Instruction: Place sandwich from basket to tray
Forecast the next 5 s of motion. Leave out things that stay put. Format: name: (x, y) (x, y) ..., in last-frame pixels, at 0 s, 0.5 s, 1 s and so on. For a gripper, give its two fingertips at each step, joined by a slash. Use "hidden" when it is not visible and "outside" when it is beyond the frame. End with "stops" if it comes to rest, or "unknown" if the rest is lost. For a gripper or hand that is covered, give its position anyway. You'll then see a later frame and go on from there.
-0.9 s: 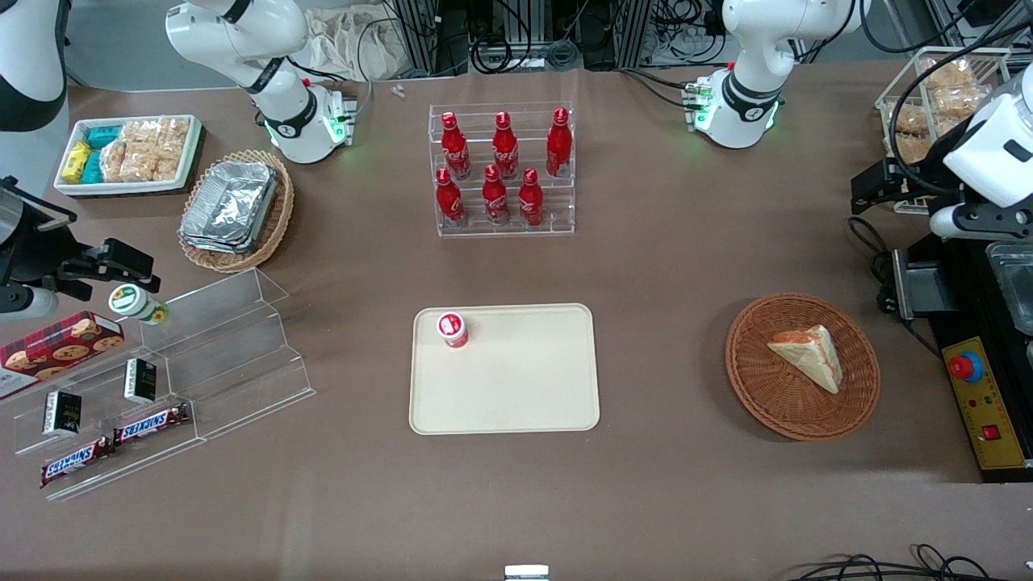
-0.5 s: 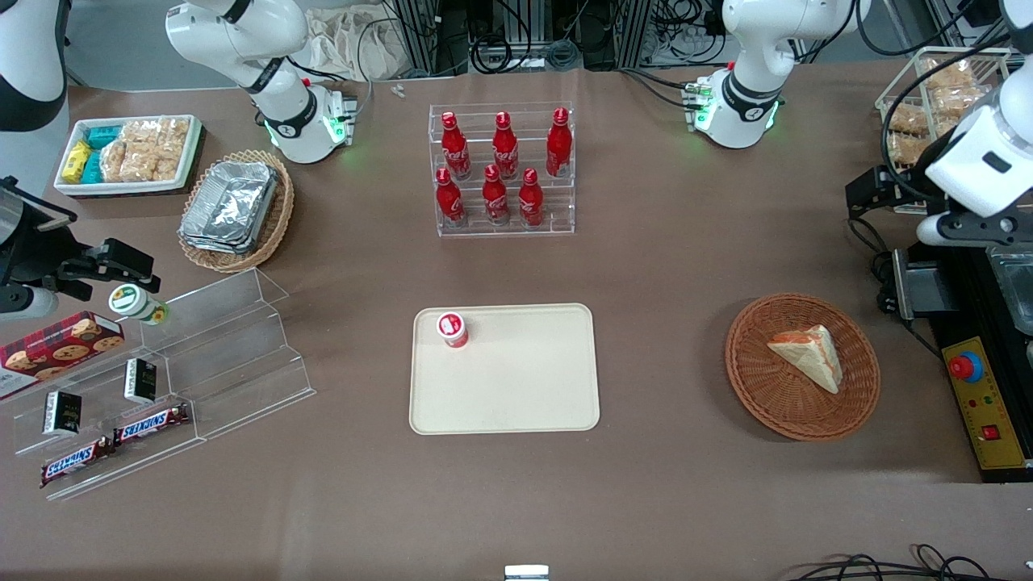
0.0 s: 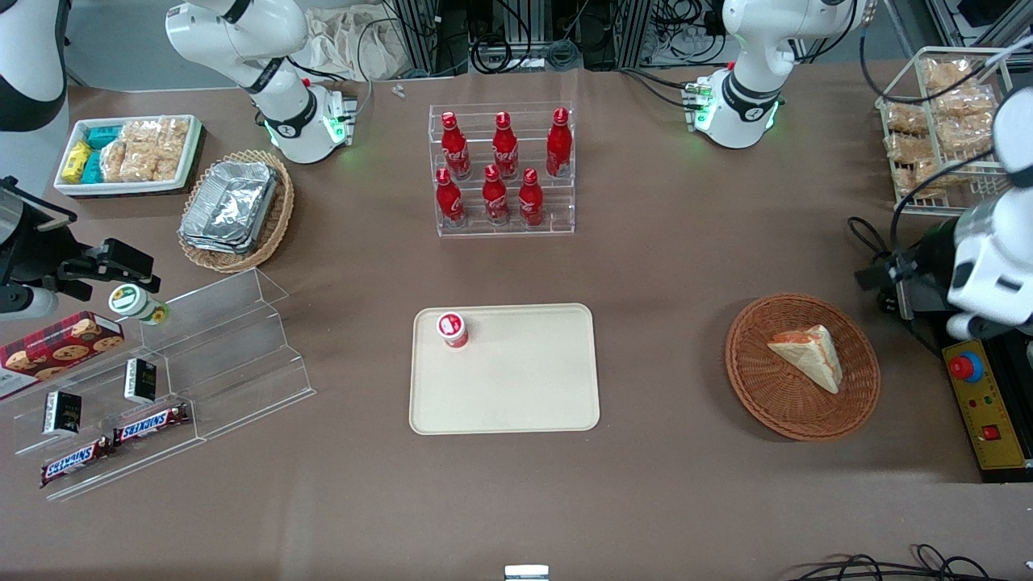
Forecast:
triangular sandwich: (810, 355) (810, 355) (810, 355) (813, 354) (816, 341) (768, 320) (658, 333) (610, 353) (576, 370) stops
gripper: (860, 284)/(915, 261) (832, 351)/(867, 316) (821, 359)/(846, 324) (804, 359)/(823, 330) (825, 339)/(834, 326) (766, 306)/(776, 300) (622, 315)/(633, 313) (576, 342)/(585, 341) (563, 360)/(587, 359) (576, 358)/(623, 353) (659, 334)/(717, 326)

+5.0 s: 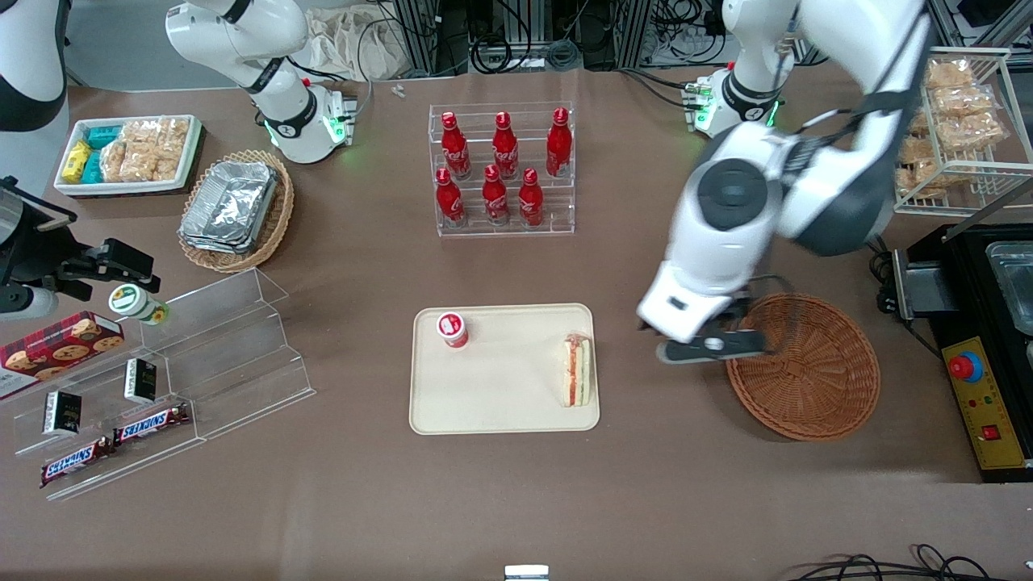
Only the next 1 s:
gripper: (659, 334)/(717, 326) (773, 288)/(838, 287) (893, 219)/(965, 221)

